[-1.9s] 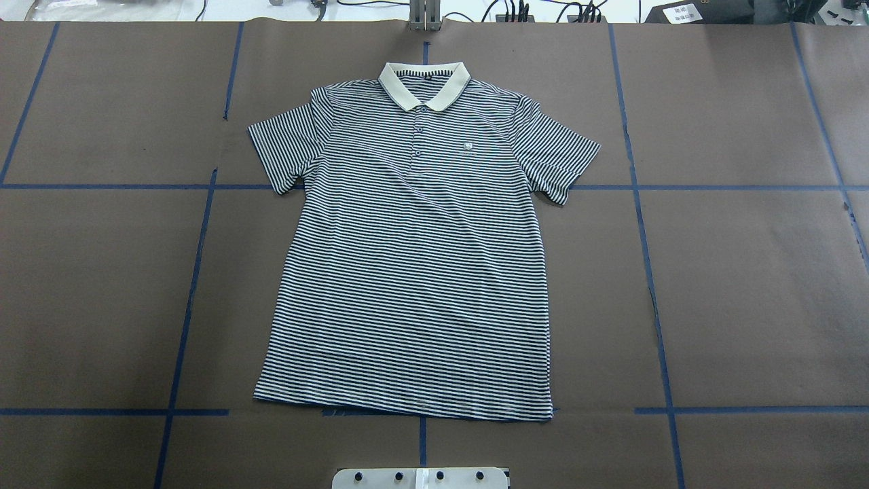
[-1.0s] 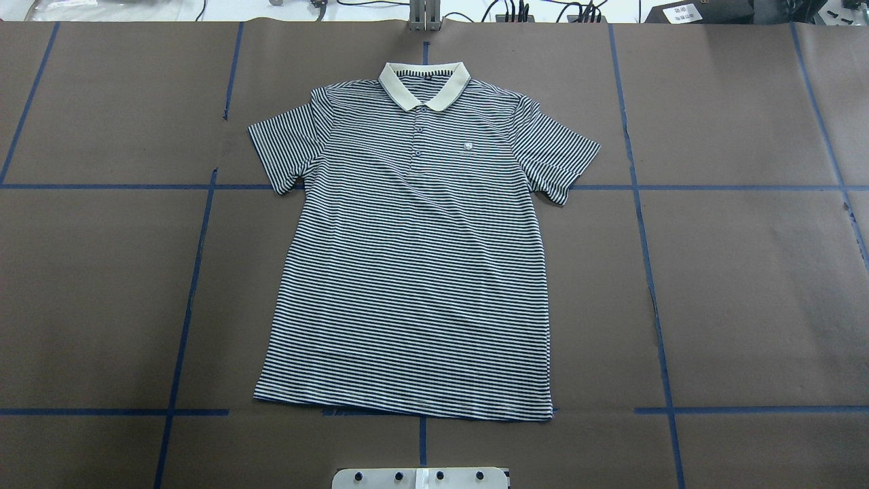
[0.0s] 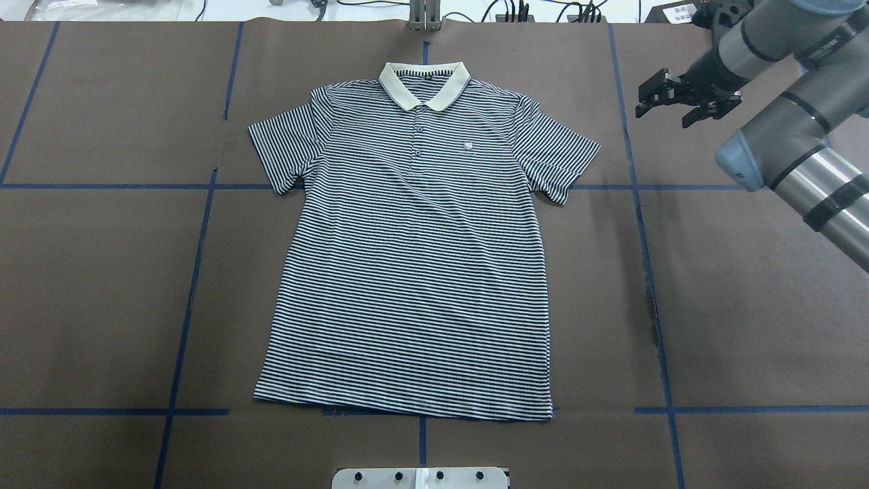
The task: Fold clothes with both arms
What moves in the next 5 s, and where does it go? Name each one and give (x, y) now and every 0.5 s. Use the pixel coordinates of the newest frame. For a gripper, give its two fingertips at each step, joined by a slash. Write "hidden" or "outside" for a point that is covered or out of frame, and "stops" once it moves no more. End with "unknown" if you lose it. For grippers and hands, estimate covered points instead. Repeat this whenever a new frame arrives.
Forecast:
robot's left gripper: outside outside outside outside outside outside outside outside outside outside outside/(10, 161)
robot's right gripper: (640, 116)/(683, 126) (583, 123)/(621, 138) (574, 132)/(605, 143) (581, 138)/(603, 145) (588, 143)/(588, 143) (552, 136)/(552, 136) (484, 135)/(484, 136) (469, 123)/(469, 123) (463, 118)/(465, 119) (445, 106)/(476, 121) (469, 89)/(511, 113)

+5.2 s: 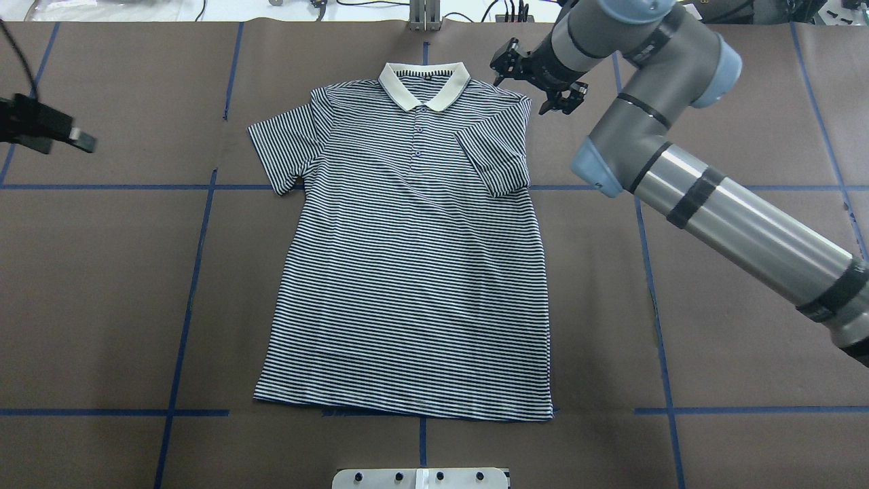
robot's left gripper: (49, 150)/(88, 149) (197, 137)/(242, 133) (234, 119)/(273, 117) (246, 124)/(276, 124) (249, 128)/(273, 127) (260, 127)/(263, 127) (275, 115)/(276, 115) (283, 130)/(284, 130) (275, 138)/(276, 138) (312, 136)/(313, 136) (361, 144)/(361, 144)
robot's right gripper: (494, 84)/(536, 110) (544, 78)/(585, 101) (558, 84)/(600, 108) stops

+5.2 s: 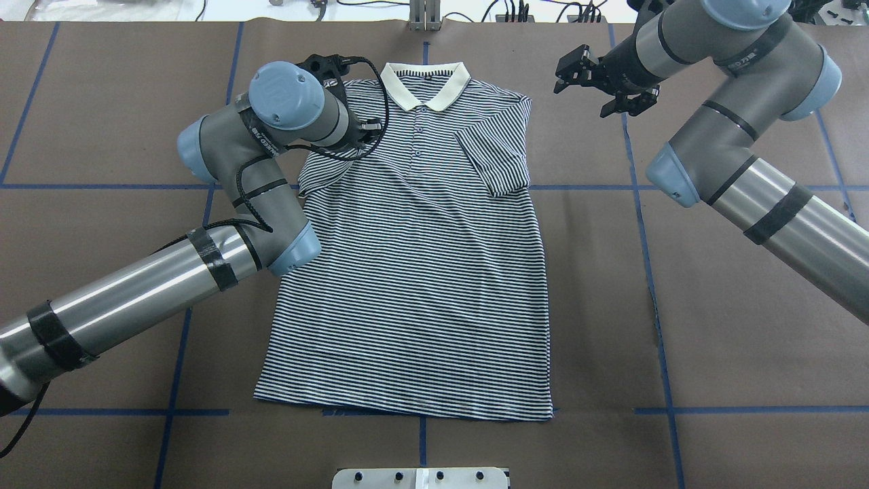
robot's left gripper: (363, 144)/(364, 144) (361, 131)/(362, 131) (365, 124)/(366, 124) (360, 123)/(382, 119) (337, 160)/(370, 152) (303, 192)/(339, 184) (296, 197)/(334, 189) (297, 196)/(336, 188) (295, 197)/(334, 189) (294, 201)/(335, 190) (287, 295)/(332, 280)
robot's right gripper: (556, 90)/(599, 112) (555, 92)/(597, 114) (554, 92)/(596, 114) (549, 94)/(591, 117) (503, 151)/(544, 179) (492, 297)/(534, 328) (520, 382)/(554, 411) (534, 403)/(563, 428) (542, 414)/(547, 418) (540, 414)/(540, 414) (552, 413)/(553, 413)

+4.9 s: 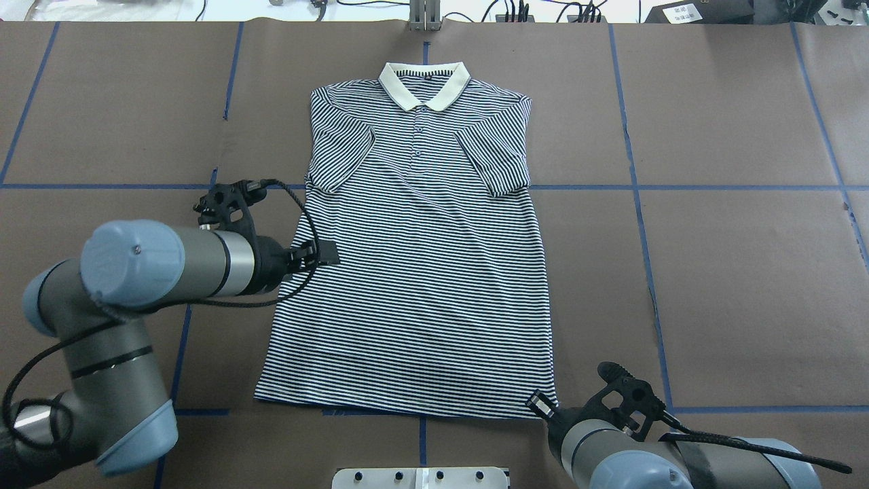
striped polo shirt: (414, 251) (418, 253) (418, 253) (418, 253) (418, 253) (418, 253) (422, 262) (431, 289) (433, 285) (430, 246) (427, 223)
robot's left gripper: (296, 268)/(339, 254) (264, 355)/(310, 341) (257, 389)/(298, 376) (259, 396)/(293, 385) (261, 401)/(291, 392) (265, 401)/(283, 396) (279, 406)/(279, 406) (277, 471)/(277, 470) (289, 446)/(290, 446) (313, 308)/(314, 307) (294, 198)/(295, 198)
robot's right gripper: (548, 413)/(549, 413) (559, 416)/(559, 417) (560, 417)/(560, 417) (560, 417)/(561, 417) (560, 417)/(560, 417) (559, 417)/(559, 417) (560, 420)/(561, 420) (594, 449)/(594, 449) (595, 408)/(595, 408) (560, 294)/(561, 294) (555, 183)/(555, 184)

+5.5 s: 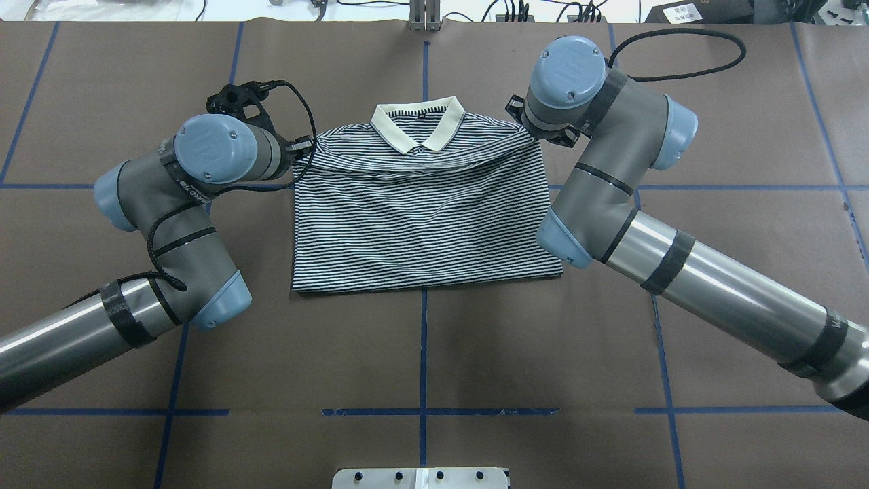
robot's left gripper: (293, 159)/(293, 158) (290, 141)/(290, 140) (292, 139)/(293, 139) (296, 133)/(296, 133) (289, 130)/(290, 130) (282, 137)/(282, 137) (286, 141)/(286, 141) (288, 145)/(289, 145) (291, 144)/(293, 143) (293, 141)/(301, 137) (294, 141)/(307, 136)
robot's right gripper: (535, 134)/(536, 134) (536, 120)/(536, 121) (534, 121)/(535, 121) (531, 125)/(531, 125) (546, 144)/(546, 145) (550, 148)/(550, 148) (537, 133)/(537, 133) (536, 131)/(536, 131) (527, 127)/(534, 131) (516, 119)/(535, 130) (519, 182)/(544, 198)

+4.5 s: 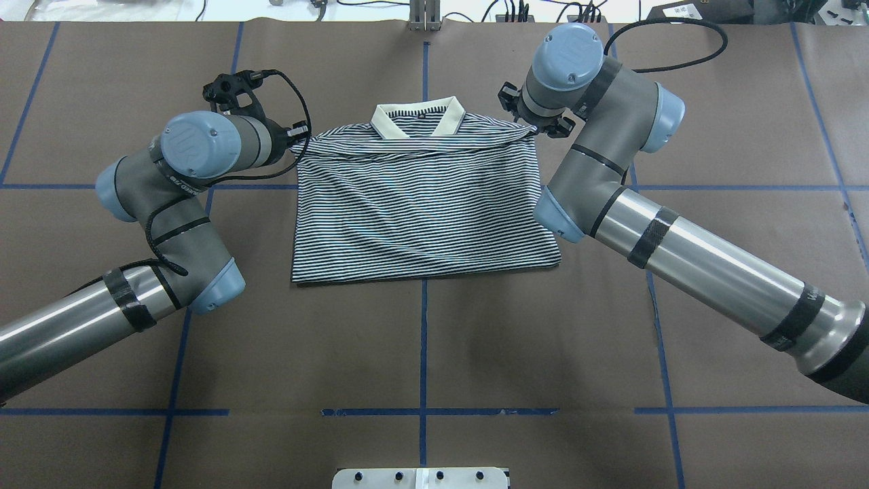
striped polo shirt: (422, 196) (422, 196) (422, 196) (422, 196) (422, 196) (427, 203) (466, 265) (502, 334) stops
robot's left gripper: (292, 142)/(300, 139) (295, 140)/(307, 135) (293, 143)/(306, 137) (294, 141)/(307, 136) (294, 141)/(307, 135) (294, 141)/(307, 136) (297, 140)/(310, 134) (318, 139)/(333, 131) (341, 200)/(357, 190) (334, 307)/(366, 287) (337, 336)/(371, 318)
robot's right gripper: (517, 120)/(535, 131) (517, 173)/(541, 189) (533, 224)/(561, 242) (533, 235)/(561, 253) (537, 240)/(559, 254) (548, 248)/(550, 249) (567, 321)/(568, 321) (587, 468)/(600, 474) (575, 438)/(622, 462) (593, 293)/(639, 326) (582, 254)/(625, 287)

